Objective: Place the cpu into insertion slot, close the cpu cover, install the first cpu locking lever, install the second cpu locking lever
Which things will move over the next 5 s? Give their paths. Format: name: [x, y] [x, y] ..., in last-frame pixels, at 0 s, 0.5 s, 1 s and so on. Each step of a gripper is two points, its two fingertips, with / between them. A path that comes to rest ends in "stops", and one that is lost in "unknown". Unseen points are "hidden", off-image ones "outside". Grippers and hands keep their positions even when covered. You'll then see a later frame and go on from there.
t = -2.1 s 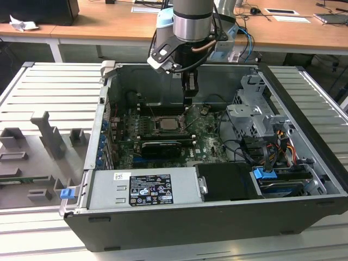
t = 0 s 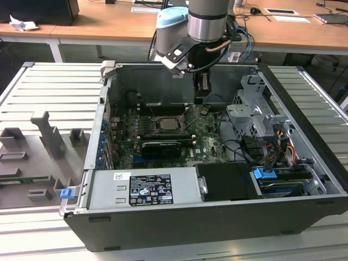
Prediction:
gripper: [198, 105]/[198, 105] [200, 105]/[200, 105] [202, 105]/[202, 105] [205, 105]/[205, 105] [207, 106]/[207, 105] [206, 108]/[206, 108] [206, 111]/[205, 111] [205, 113]/[205, 113] [202, 114]/[202, 114] [199, 114]/[198, 114] [197, 114]/[197, 114]

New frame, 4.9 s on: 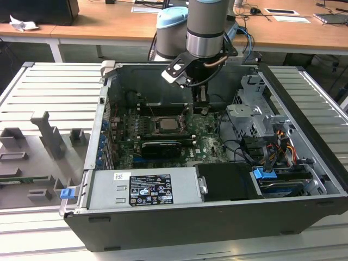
metal CPU socket cover: [186, 116] [186, 115] [185, 115] [184, 115] [183, 115] [182, 115] [181, 115] [180, 115] [178, 116] [175, 119] [172, 122]
gripper: [197, 114]/[197, 114] [196, 114]/[196, 114] [195, 115]/[195, 114] [193, 115]/[193, 115] [191, 115]/[191, 115] [191, 115]/[191, 115] [190, 115]/[190, 115] [189, 115]/[189, 115] [187, 115]/[187, 115] [185, 115]/[185, 115] [183, 115]/[183, 115]

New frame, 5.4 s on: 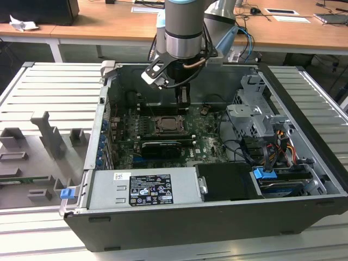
gripper: [181, 115]/[181, 115] [180, 116]/[180, 116] [179, 117]/[179, 117] [178, 118]/[178, 118] [176, 118]/[176, 118] [171, 118]/[171, 118] stops

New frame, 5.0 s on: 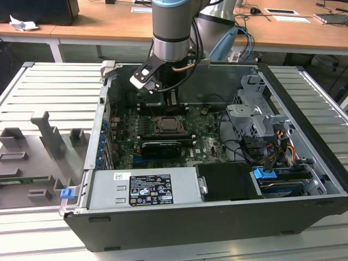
gripper: [169, 117]/[169, 117] [169, 115]/[169, 115] [170, 112]/[170, 112] [170, 110]/[170, 109] stops

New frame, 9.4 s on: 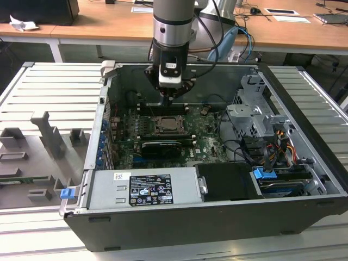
gripper: [167, 107]/[167, 107] [167, 107]/[167, 107] [167, 107]/[167, 107] [167, 107]/[166, 107] [166, 107]/[166, 107] [166, 107]/[166, 107] [166, 108]/[166, 107] [166, 108]/[165, 108] [165, 108]/[164, 108] [162, 108]/[161, 108] [160, 109]/[160, 109]

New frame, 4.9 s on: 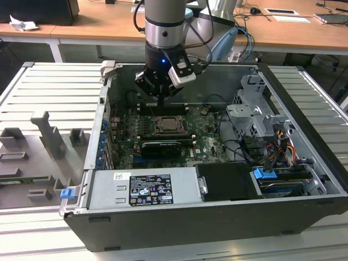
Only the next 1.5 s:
gripper: [161, 109]/[160, 109] [160, 110]/[160, 110] [155, 110]/[155, 110] [151, 111]/[150, 111]

